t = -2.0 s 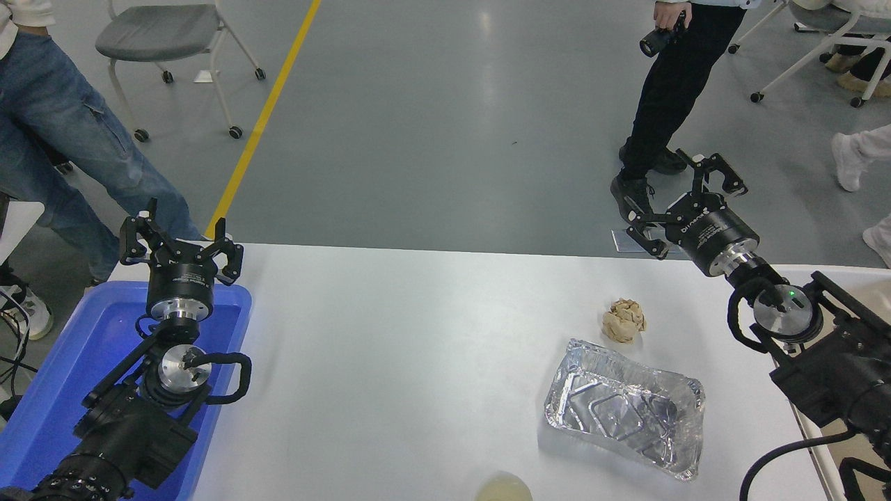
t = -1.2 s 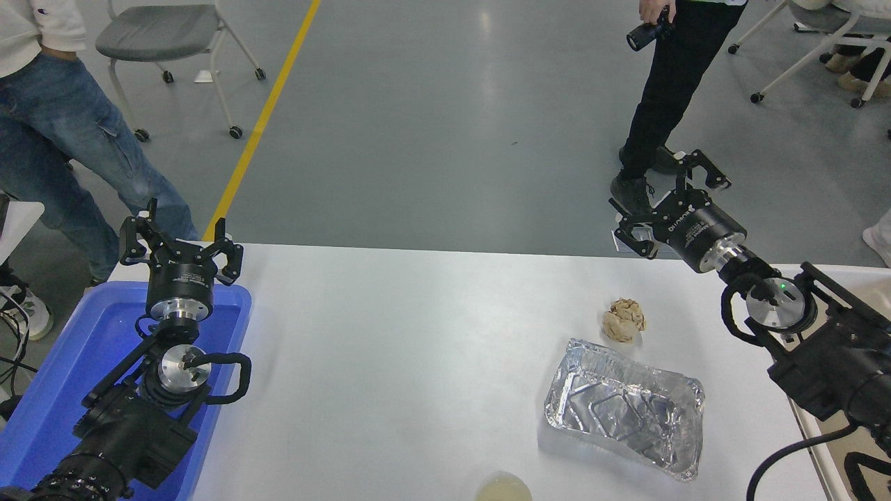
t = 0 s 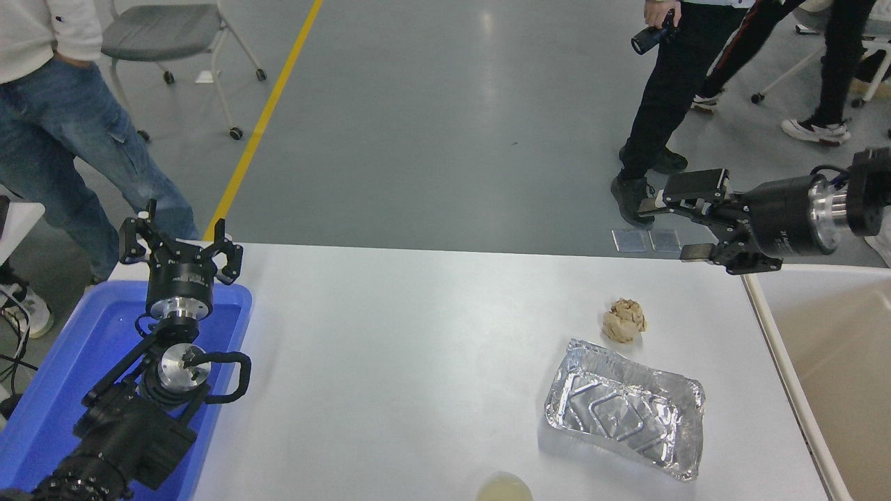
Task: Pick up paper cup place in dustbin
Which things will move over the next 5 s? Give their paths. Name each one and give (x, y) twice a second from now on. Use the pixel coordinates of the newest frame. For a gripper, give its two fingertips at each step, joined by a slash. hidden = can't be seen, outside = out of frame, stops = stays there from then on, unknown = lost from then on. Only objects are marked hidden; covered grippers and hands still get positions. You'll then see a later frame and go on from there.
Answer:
robot's right gripper: (643, 214)/(680, 257) (686, 264)/(752, 276) (704, 271)/(781, 261) (727, 277)/(813, 280) (744, 268)/(834, 278) (736, 288)/(824, 297) (720, 383)/(805, 391) (648, 438)/(724, 454) (577, 436)/(648, 455) (530, 485)/(598, 500) (504, 495)/outside

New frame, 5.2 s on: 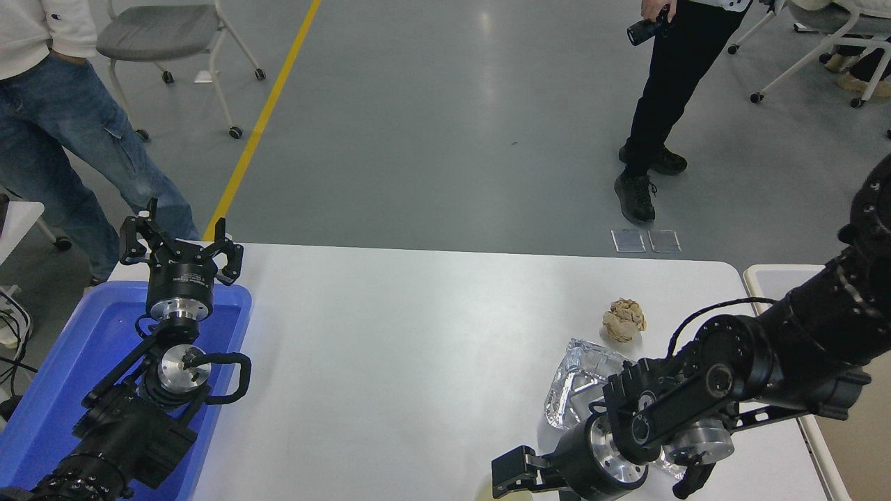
white paper cup: (504, 495) (504, 495) (502, 496) (523, 500) (519, 478) (560, 388) (629, 260) (724, 103) hidden hidden hidden
robot's right gripper: (499, 496)/outside outside outside outside (538, 495)/(538, 495) (583, 382)/(583, 382) (636, 301)/(636, 301) (791, 98)/(791, 98) outside outside outside

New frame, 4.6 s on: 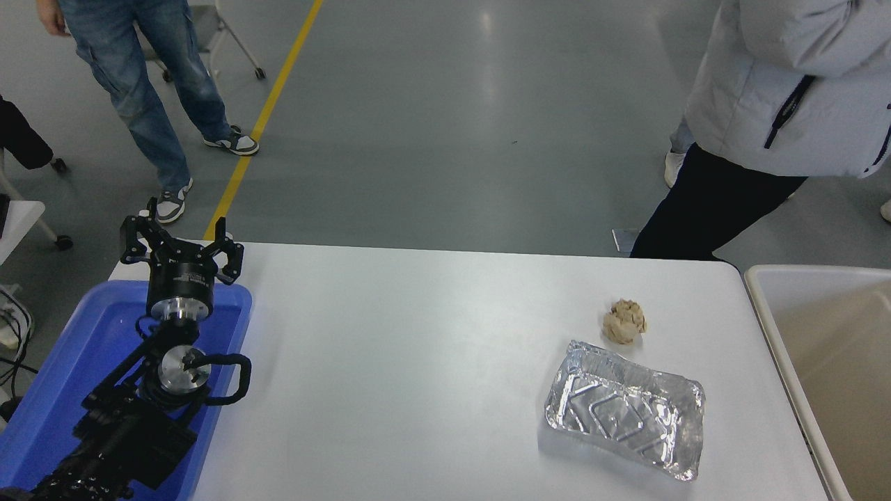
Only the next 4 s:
robot's right gripper: outside outside (890, 371)/outside outside (885, 286)/(888, 343) (830, 207)/(851, 262) (759, 178)/(804, 220) (643, 164)/(705, 178) (592, 210)/(659, 206)

